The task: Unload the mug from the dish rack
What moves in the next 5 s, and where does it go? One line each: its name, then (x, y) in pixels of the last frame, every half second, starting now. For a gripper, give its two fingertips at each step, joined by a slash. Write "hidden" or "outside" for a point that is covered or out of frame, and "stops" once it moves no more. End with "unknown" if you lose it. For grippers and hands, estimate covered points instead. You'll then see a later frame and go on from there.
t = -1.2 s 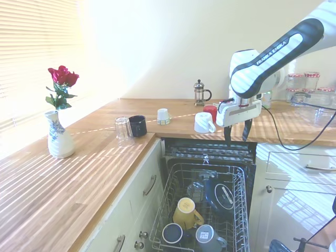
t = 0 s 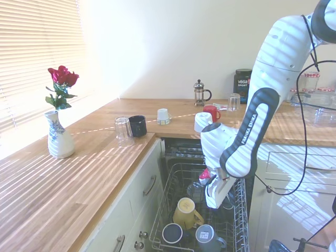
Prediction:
gray-blue mug: (209, 240) (209, 240) (208, 240) (206, 240) (205, 240) (204, 239) (207, 222) (218, 182) (229, 141) (233, 124) (230, 123)
gripper: (233, 204)/(225, 218) (228, 236)/outside (223, 234)/outside (222, 233)/(219, 249) (220, 237)/(219, 246) (219, 240)/(218, 242) (214, 232)/(214, 232) (210, 189)/(210, 189) (234, 138)/(234, 138) (245, 134)/(245, 134) (236, 129)/(236, 129)

